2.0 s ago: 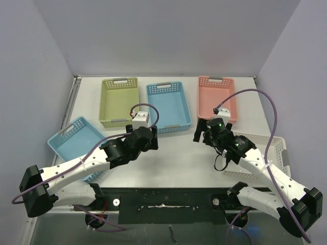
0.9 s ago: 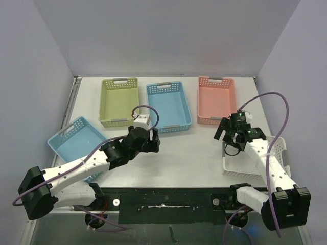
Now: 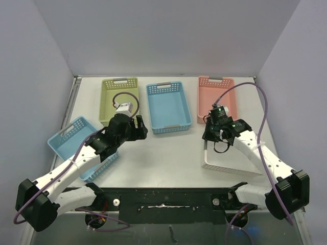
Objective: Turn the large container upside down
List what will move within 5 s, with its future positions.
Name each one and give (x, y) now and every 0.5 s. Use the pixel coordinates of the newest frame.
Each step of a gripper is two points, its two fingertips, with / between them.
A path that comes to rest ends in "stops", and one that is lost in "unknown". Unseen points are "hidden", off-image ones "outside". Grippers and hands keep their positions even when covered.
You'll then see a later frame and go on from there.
large white basket: (235, 152) (201, 134) (183, 129) (196, 134) (200, 134) (231, 140) (227, 140) (187, 130) (149, 124) (163, 135) (181, 147)
blue basket: (169, 107) (166, 107) (161, 107) (161, 107) (163, 107) (163, 107) (170, 93) stops
robot's left gripper: (132, 130)/(146, 129) (107, 100)/(122, 97) (111, 102)/(126, 99) (121, 105)/(134, 103) (142, 121)/(154, 122) (151, 136)/(163, 137) (159, 111)/(170, 112) (109, 81)/(121, 77) (99, 91)/(111, 86) (102, 92)/(114, 87) (129, 104)/(141, 102)
robot's right gripper: (204, 137)/(207, 138) (176, 121)/(178, 121) (170, 118)/(171, 119) (192, 119)/(192, 120) (198, 117)/(199, 118) (218, 121)/(220, 123) (215, 123)/(218, 124) (174, 116)/(175, 117) (142, 98)/(143, 100) (176, 120)/(176, 122) (205, 134)/(215, 146)

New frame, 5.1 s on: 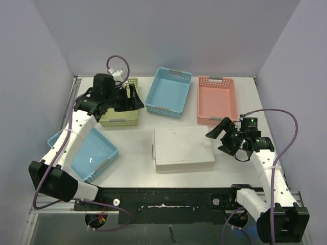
large white basket: (183, 149) (188, 148) (226, 148) (241, 149) (245, 149) stops
pink basket: (217, 100) (217, 100) (217, 100) (217, 100) (217, 100) (217, 100) (217, 101) (211, 96) (185, 87) (187, 92) (196, 96)
blue basket: (169, 92) (169, 92) (169, 92) (169, 92) (169, 92) (169, 92) (169, 92) (167, 92) (161, 92) (155, 93) (154, 93)
robot's left gripper: (131, 107)/(143, 105) (144, 142)/(155, 142) (197, 150)/(208, 154) (179, 134)/(187, 136) (141, 114)/(152, 111) (140, 117)/(151, 115) (141, 126)/(154, 125) (142, 128)/(155, 129) (146, 130)/(158, 130) (148, 130)/(160, 131) (149, 130)/(161, 131)
robot's right gripper: (207, 135)/(219, 147) (222, 127)/(239, 137) (227, 119)/(246, 129) (218, 125)/(235, 134) (186, 148)/(203, 151) (196, 120)/(215, 125) (196, 105)/(205, 106) (197, 99)/(199, 99) (178, 88)/(178, 88) (189, 90)/(189, 91) (208, 94)/(207, 99)

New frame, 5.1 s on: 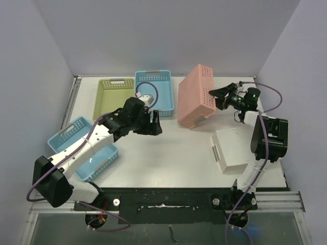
pink basket: (197, 96) (197, 102) (198, 105) (198, 105) (198, 105) (202, 105) (219, 104) (229, 101) (238, 98) stops
robot's left gripper: (149, 130)/(162, 131) (151, 130)/(164, 132) (142, 126)/(155, 124) (134, 125)/(147, 123) (134, 126)/(147, 123) (133, 126)/(146, 124) (137, 127)/(150, 125) (139, 114)/(152, 112) (150, 105)/(165, 105) (163, 97)/(176, 98) (169, 103)/(171, 103)
robot's right gripper: (209, 92)/(209, 99) (214, 98)/(225, 109) (181, 92)/(192, 94) (177, 97)/(186, 99) (176, 97)/(184, 98) (176, 101)/(179, 102) (201, 104)/(205, 105) (196, 99)/(201, 99) (216, 101)/(222, 102) (208, 102)/(225, 105) (213, 112)/(232, 116)

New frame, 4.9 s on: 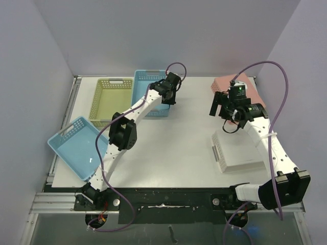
pink basket: (238, 98) (238, 98) (238, 98) (238, 98) (238, 98) (238, 98) (238, 98) (238, 98) (241, 97) (246, 96) (246, 96)
blue basket: (151, 93) (179, 97) (200, 110) (197, 109) (190, 108) (183, 108) (179, 109) (180, 109) (192, 109) (209, 108) (209, 108)
green basket: (111, 102) (111, 102) (111, 102) (111, 102) (111, 102) (111, 102) (111, 102) (111, 102) (111, 102) (112, 102) (142, 105)
robot's left gripper: (168, 103)/(171, 103) (190, 94)/(191, 93) (195, 111)/(196, 111) (186, 111)/(189, 108) (173, 107)/(176, 105) (158, 107)/(161, 104) (160, 112)/(166, 111) (112, 91)/(121, 88) (112, 105)/(123, 102) (125, 111)/(131, 111) (153, 95)/(154, 95)
robot's right gripper: (213, 112)/(231, 116) (216, 111)/(234, 116) (222, 104)/(240, 112) (218, 107)/(235, 115) (208, 108)/(221, 117) (207, 108)/(220, 117) (187, 114)/(203, 118) (144, 109)/(159, 108) (165, 106)/(180, 108) (164, 100)/(181, 100) (183, 105)/(201, 108)

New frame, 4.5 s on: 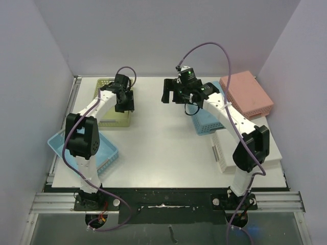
green basket: (111, 102) (141, 105) (170, 109) (167, 113) (155, 113) (148, 109) (141, 110) stops
blue basket: (83, 149) (83, 149) (83, 149) (83, 149) (83, 149) (83, 149) (83, 149) (83, 149) (83, 149) (92, 135) (129, 101)
robot's left gripper: (124, 112)/(132, 111) (151, 96)/(152, 96) (164, 109)/(165, 108) (157, 114)/(158, 112) (134, 110)/(136, 108) (123, 104)/(125, 101) (130, 98)/(136, 96) (100, 123)/(114, 117) (95, 142)/(109, 134) (106, 129)/(107, 128) (127, 105)/(128, 105)
robot's right gripper: (163, 100)/(180, 100) (182, 105)/(199, 108) (201, 99)/(219, 104) (195, 103)/(212, 109) (182, 107)/(198, 112) (178, 109)/(194, 114) (179, 110)/(195, 115) (182, 128)/(199, 131) (178, 127)/(195, 130) (181, 128)/(199, 130) (202, 115)/(221, 120)

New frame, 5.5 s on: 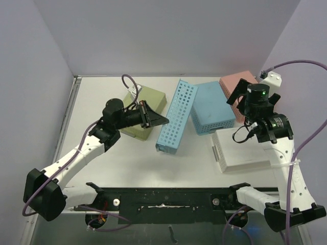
green basket: (139, 111) (139, 111) (139, 111) (139, 111) (139, 111) (131, 102) (128, 99) (128, 99) (127, 96) stops
blue basket: (177, 116) (176, 135) (173, 139) (173, 139) (173, 139) (173, 139) (170, 139) (166, 137) (166, 135) (159, 130) (166, 129)
robot's left gripper: (168, 120)/(168, 119) (169, 132)/(169, 132) (160, 137)/(161, 132) (143, 135)/(146, 130) (152, 136)/(158, 133) (137, 115)/(143, 111) (142, 105)/(150, 104) (135, 113)/(145, 112) (155, 124)/(166, 127) (165, 124)/(166, 124) (163, 121)/(164, 120)
robot's right gripper: (234, 95)/(256, 105) (225, 95)/(246, 103) (218, 98)/(237, 105) (193, 108)/(212, 111) (194, 108)/(214, 111) (195, 117)/(215, 120) (180, 131)/(199, 133) (168, 119)/(186, 121) (200, 105)/(219, 111) (201, 112)/(219, 118) (205, 108)/(224, 114)

